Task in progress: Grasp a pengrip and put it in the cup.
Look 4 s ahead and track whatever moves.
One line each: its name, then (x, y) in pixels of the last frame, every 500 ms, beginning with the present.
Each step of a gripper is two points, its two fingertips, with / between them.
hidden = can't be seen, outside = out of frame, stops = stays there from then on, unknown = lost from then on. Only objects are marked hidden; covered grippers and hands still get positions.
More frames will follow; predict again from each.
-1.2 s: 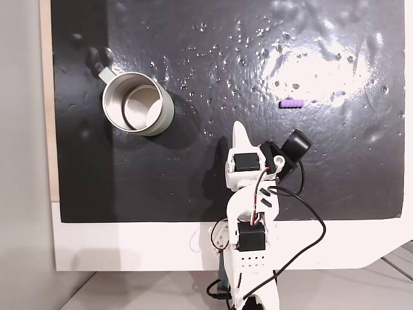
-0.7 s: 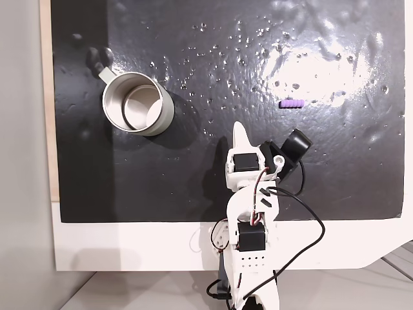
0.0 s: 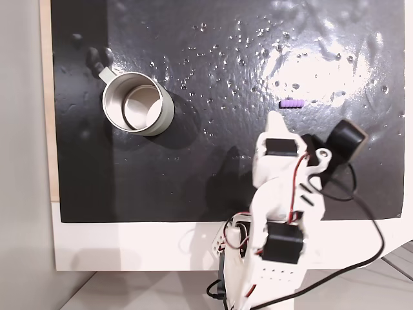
purple pen grip: (292, 103) (292, 103) (292, 103) (292, 103) (292, 103) (304, 98) (315, 92) hidden hidden
gripper: (277, 118)/(278, 114) (302, 110)/(306, 86) (296, 121)/(297, 99) (296, 122)/(295, 102) (299, 113)/(298, 99) (303, 109)/(303, 108) (326, 90)/(326, 88) (244, 90)/(244, 89) (171, 90)/(171, 89)

